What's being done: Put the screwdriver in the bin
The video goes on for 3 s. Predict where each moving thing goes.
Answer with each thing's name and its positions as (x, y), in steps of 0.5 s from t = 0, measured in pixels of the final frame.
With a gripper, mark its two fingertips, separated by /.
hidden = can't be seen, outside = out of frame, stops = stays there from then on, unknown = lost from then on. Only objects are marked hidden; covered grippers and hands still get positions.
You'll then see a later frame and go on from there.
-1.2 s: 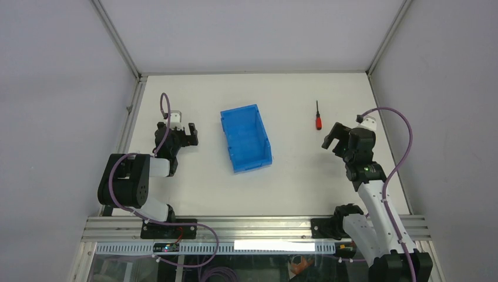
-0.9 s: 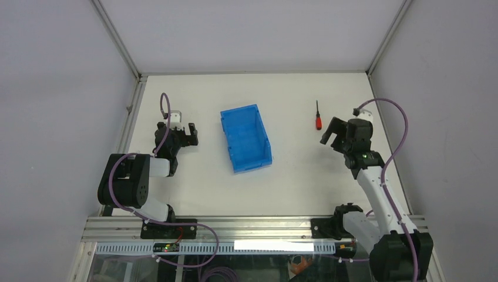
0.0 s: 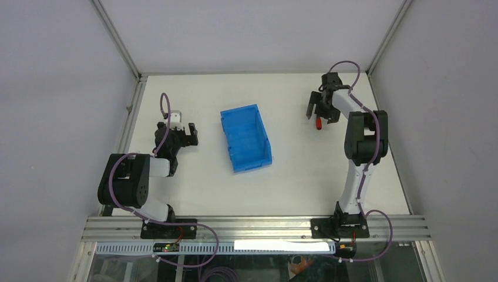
red-handled screwdriver: (318, 117) (319, 114) (302, 106) (258, 110) (246, 133) (245, 146) (245, 147)
robot's right gripper: (310, 117)/(328, 122) (318, 121)/(320, 122) (311, 102)/(314, 102) (257, 116)/(260, 115) (244, 141)/(247, 140) (244, 151)/(251, 148) (243, 125)/(264, 118)

